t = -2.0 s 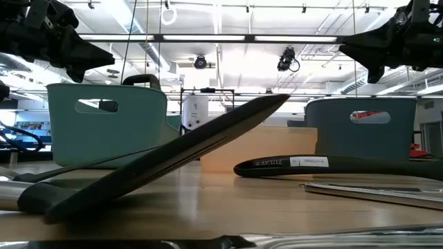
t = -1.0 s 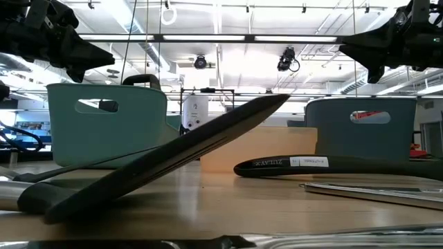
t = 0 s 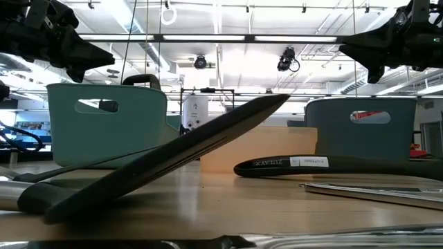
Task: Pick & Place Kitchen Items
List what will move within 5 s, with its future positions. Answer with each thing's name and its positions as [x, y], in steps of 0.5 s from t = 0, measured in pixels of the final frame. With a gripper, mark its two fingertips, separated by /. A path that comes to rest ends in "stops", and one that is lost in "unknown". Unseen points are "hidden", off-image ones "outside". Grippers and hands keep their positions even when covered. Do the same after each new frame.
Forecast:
robot's left gripper: [114, 61]/[112, 59] [114, 61]/[112, 59] [114, 61]/[112, 59] [114, 61]/[112, 59] [114, 61]/[112, 59] [115, 54]/[114, 51] [115, 52]/[114, 48] outside [102, 28]/[102, 26] [53, 30]/[51, 28] outside

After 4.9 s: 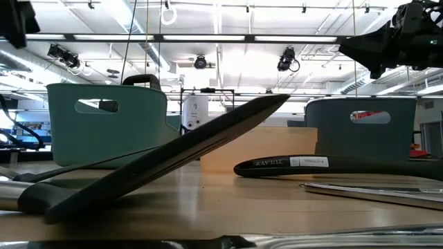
black slotted spatula with thin metal neck: [48, 174] [48, 174] [48, 174] [48, 174] [48, 174] [48, 174] [49, 173] [50, 169] [54, 148] hidden hidden
robot's left gripper: [19, 48]/[9, 36] outside outside outside outside outside outside outside outside outside outside

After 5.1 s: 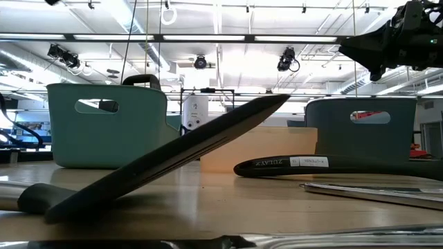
black slotted spatula with thin metal neck: hidden [156, 44] [156, 52] [146, 67] [133, 87] [123, 106] [119, 115] [119, 120] [119, 121] stops
robot's left gripper: outside [126, 25]/[123, 29] [125, 35]/[119, 41] [124, 39]/[116, 43] [111, 63]/[102, 66] [121, 80]/[111, 84] [120, 92]/[109, 95] [121, 101]/[110, 103] [123, 104]/[113, 106] stops

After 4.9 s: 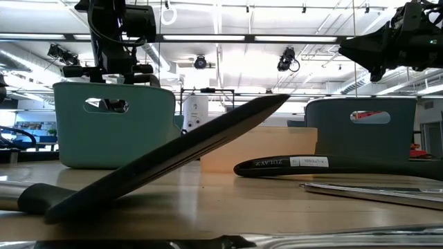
black slotted spatula with thin metal neck: [119, 123] [119, 123] [120, 124] [120, 125] [121, 129] stops
robot's left gripper: [122, 106]/[110, 108] [123, 106]/[110, 108] [123, 106]/[111, 107] [120, 104]/[108, 106] [120, 114]/[107, 115] [122, 114]/[109, 115] [122, 113]/[110, 114] [136, 94]/[122, 97] [144, 2]/[144, 1] outside outside

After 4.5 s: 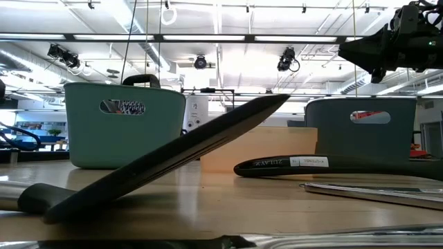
robot's left gripper: outside [127, 0]/[127, 0] [126, 32]/[126, 32] [126, 35]/[126, 35] stops
robot's right gripper: [339, 48]/[338, 53] [339, 48]/[338, 54] [339, 48]/[338, 54] [345, 17]/[345, 17] [307, 14]/[307, 14] [306, 27]/[302, 28] [345, 62]/[321, 73] [364, 124]/[342, 129] [367, 142]/[349, 142] [369, 158]/[354, 155] [370, 183]/[354, 177]

